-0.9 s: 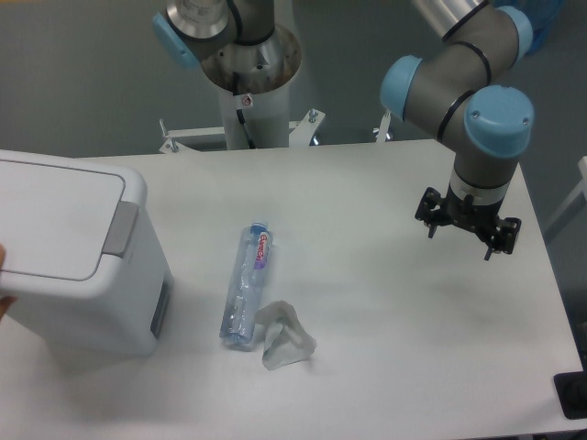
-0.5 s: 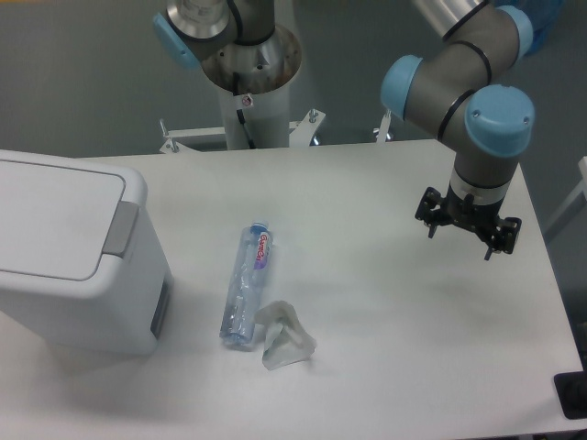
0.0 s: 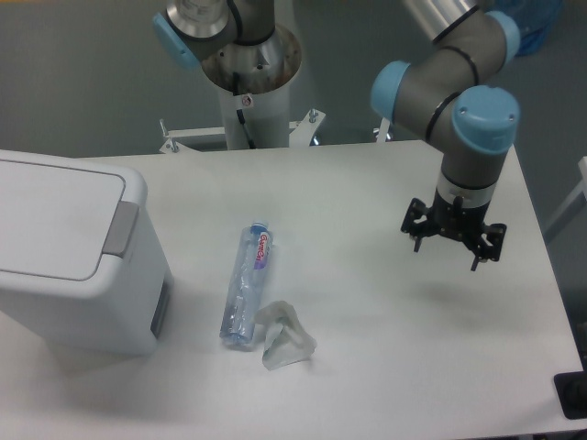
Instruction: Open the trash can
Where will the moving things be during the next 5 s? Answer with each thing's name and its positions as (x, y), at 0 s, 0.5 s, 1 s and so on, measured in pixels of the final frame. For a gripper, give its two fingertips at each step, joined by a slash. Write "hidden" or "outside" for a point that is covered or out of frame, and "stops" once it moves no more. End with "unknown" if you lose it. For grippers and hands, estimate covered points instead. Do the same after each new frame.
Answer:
white trash can lid: (53, 218) (53, 218) (53, 218) (53, 218) (47, 209) (35, 194) (23, 178) hidden hidden hidden hidden
gripper: (473, 266)/(421, 247) (439, 279)/(386, 267) (361, 293)/(302, 278) (259, 279)/(195, 246) (205, 270)/(143, 232) (186, 270)/(129, 232) (181, 271)/(124, 232) (181, 272)/(124, 233) (216, 273)/(156, 236) (339, 287)/(280, 261) (430, 295)/(374, 279)

